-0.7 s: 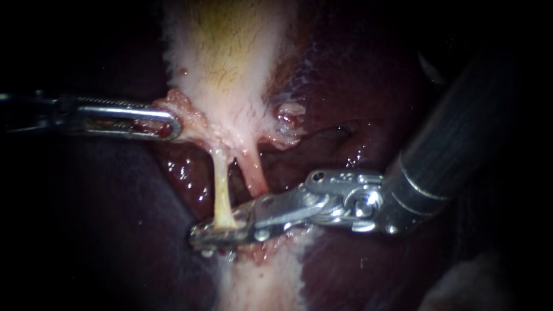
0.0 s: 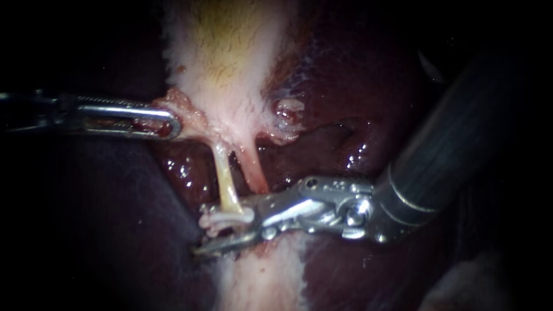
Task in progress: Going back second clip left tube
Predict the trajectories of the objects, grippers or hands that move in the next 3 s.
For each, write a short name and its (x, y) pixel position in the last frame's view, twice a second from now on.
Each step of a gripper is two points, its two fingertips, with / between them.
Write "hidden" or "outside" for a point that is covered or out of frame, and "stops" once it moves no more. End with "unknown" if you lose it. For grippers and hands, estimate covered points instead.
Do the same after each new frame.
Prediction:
white surgical clip: (227, 218) (252, 204) (263, 195) (237, 202) (238, 205) (239, 204) (247, 202)
left gripper: (180, 129)/(175, 121) (179, 129)/(174, 121) (178, 129)/(173, 121) (177, 128)/(173, 121) (177, 128)/(173, 120) (180, 129)/(175, 121) (197, 124)/(193, 116)
right gripper: (202, 210)/(194, 253) (239, 186)/(231, 235) (280, 165)/(274, 217) (316, 155)/(313, 209) (322, 154)/(322, 210) (327, 153)/(327, 210) (334, 149)/(335, 208)

